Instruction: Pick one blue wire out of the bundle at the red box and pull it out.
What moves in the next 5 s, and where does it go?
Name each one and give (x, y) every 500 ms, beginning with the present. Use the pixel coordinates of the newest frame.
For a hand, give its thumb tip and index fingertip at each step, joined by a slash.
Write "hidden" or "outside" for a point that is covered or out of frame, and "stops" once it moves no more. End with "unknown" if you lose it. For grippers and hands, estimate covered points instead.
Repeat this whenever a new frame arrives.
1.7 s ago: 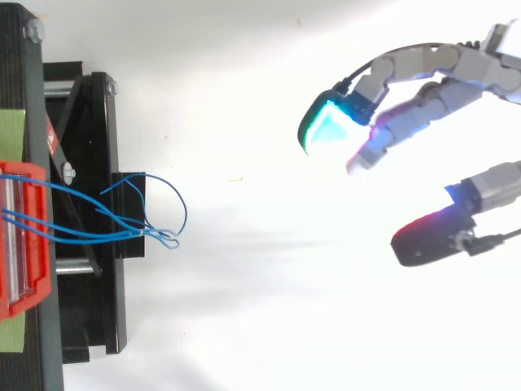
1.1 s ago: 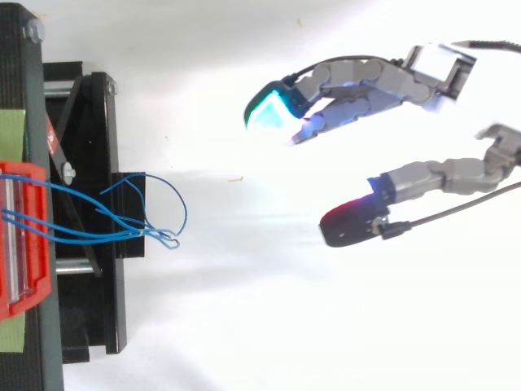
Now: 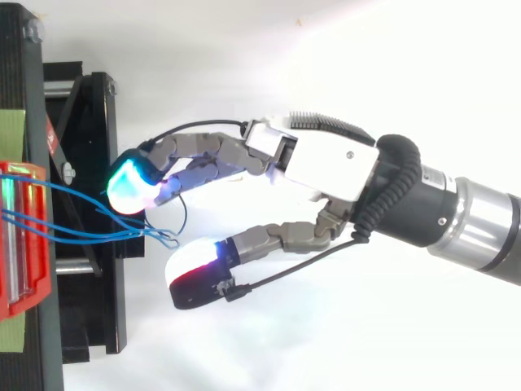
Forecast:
bundle of blue wires: (94, 213) (94, 213) (95, 215) (97, 217) (96, 216) (96, 217) (98, 221) (99, 224) (100, 225) (101, 227) (105, 233)
five-fingered robot hand: (168, 279)/(121, 211) (163, 291)/(120, 232) (155, 302)/(114, 248) (154, 301)/(119, 250) (151, 291)/(120, 243) (148, 283)/(124, 244) (146, 281)/(129, 253) (141, 274)/(131, 259) (138, 266)/(133, 261) (134, 270)/(128, 267) (141, 279)/(135, 277)

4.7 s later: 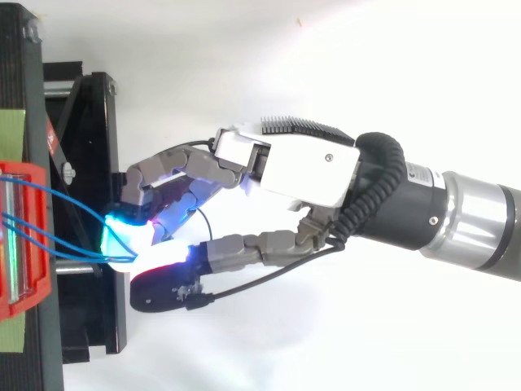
bundle of blue wires: (101, 227) (107, 237) (117, 234) (130, 238) (140, 243) (147, 244) (144, 242) (140, 241) stops
five-fingered robot hand: (133, 272)/(125, 270) (147, 283)/(142, 282) (168, 272)/(165, 272) (181, 276)/(175, 274) (185, 278)/(180, 274) (185, 276)/(183, 270) (185, 273)/(184, 265) (186, 273)/(185, 264) (187, 271)/(186, 262) (189, 269)/(187, 260) (189, 267)/(187, 259)

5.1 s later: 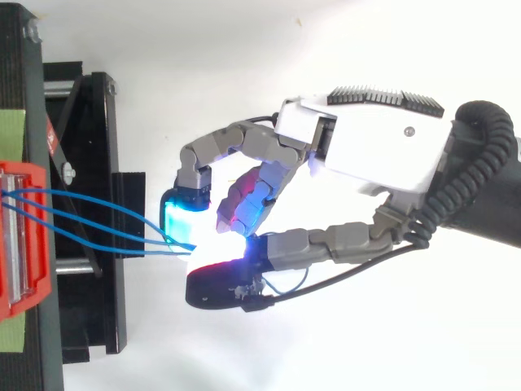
bundle of blue wires: (141, 237) (139, 237) (135, 232) (134, 234) (136, 230) (139, 227) (141, 223) (140, 230) (138, 234) (134, 234) (133, 236)
five-fingered robot hand: (189, 266)/(186, 259) (188, 266)/(186, 259) (186, 261)/(186, 256) (183, 262)/(182, 259) (183, 258)/(186, 256) (184, 255)/(190, 253) (184, 251)/(195, 249) (184, 255)/(190, 256) (184, 259)/(185, 261) (183, 263)/(178, 265) (181, 267)/(174, 268)

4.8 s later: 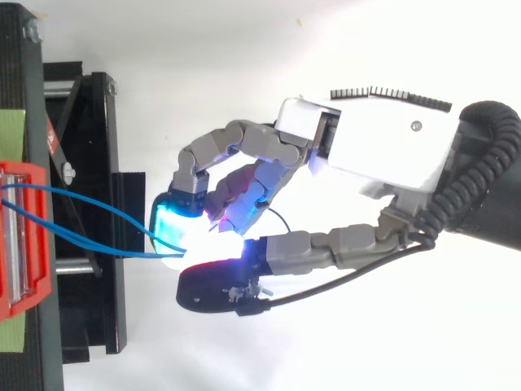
bundle of blue wires: (133, 235) (133, 237) (133, 238) (132, 235) (133, 231) (139, 235) (134, 236) (134, 236) (134, 238) (134, 245) (133, 251)
five-fingered robot hand: (181, 266)/(173, 267) (182, 270)/(175, 270) (183, 272)/(175, 271) (182, 259)/(177, 269) (181, 237)/(179, 265) (183, 251)/(183, 265) (184, 269)/(186, 265) (190, 268)/(188, 264) (189, 267)/(186, 267) (186, 277)/(181, 279) (182, 285)/(177, 290)

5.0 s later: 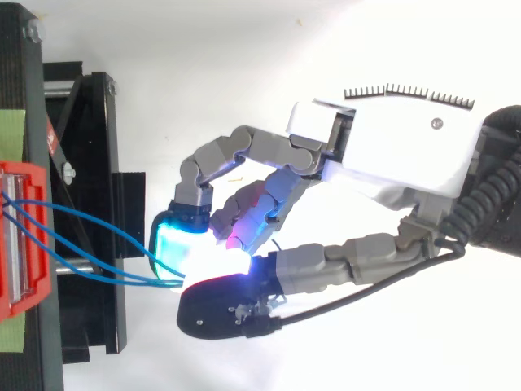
robot's hand: (251, 292) (251, 295) (250, 291) (248, 290) (249, 291) (244, 293) (242, 293) (241, 291) (250, 282) (251, 292) (242, 286)

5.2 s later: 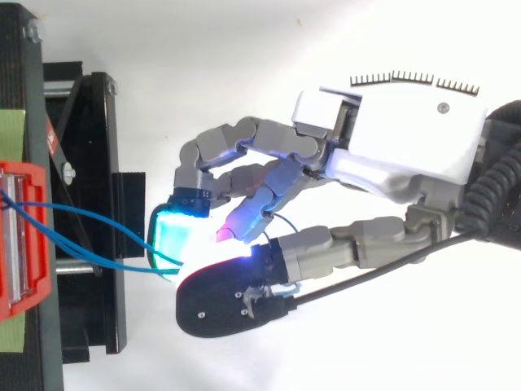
bundle of blue wires: (136, 244) (133, 246) (131, 247) (132, 251) (133, 255) (132, 251) (132, 254) (133, 255) (133, 257) (132, 263) (134, 258)
five-fingered robot hand: (177, 282)/(176, 283) (183, 281)/(172, 283) (184, 276)/(170, 285) (185, 279)/(172, 292) (184, 287)/(176, 300) (180, 283)/(180, 290) (184, 287)/(178, 293) (185, 291)/(176, 296) (186, 294)/(174, 298) (186, 297)/(170, 306) (174, 302)/(176, 301)

